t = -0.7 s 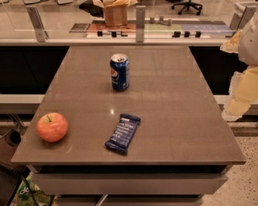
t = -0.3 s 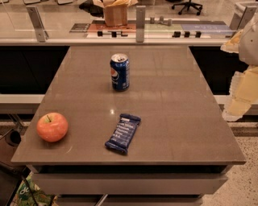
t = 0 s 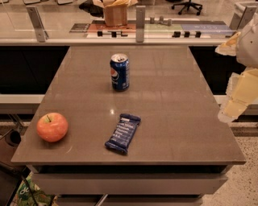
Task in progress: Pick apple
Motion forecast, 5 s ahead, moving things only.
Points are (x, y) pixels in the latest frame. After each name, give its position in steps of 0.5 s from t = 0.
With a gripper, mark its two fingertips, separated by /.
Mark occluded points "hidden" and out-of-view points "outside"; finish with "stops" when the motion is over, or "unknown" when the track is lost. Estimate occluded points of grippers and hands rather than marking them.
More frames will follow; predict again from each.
robot gripper: (221, 119)/(216, 50) (193, 129)/(191, 65) (165, 136)/(168, 73) (137, 140)/(148, 78) (112, 143)/(128, 82) (95, 143)/(116, 83) (77, 142)/(104, 84) (69, 143)/(95, 87) (62, 144)/(87, 90) (55, 147)/(79, 93) (48, 149)/(72, 95)

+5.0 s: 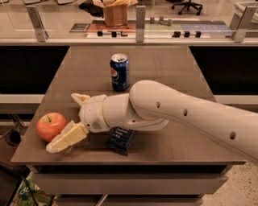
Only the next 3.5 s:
red apple: (52, 127) (52, 126) (51, 124) (50, 124) (48, 125) (49, 113) (49, 102) (49, 94)
robot gripper: (48, 149)/(72, 95) (44, 143)/(62, 102) (39, 138)/(52, 110) (38, 137)/(50, 110) (37, 138)/(48, 111) (37, 127)/(49, 99) (37, 116)/(49, 87) (37, 109)/(49, 79)

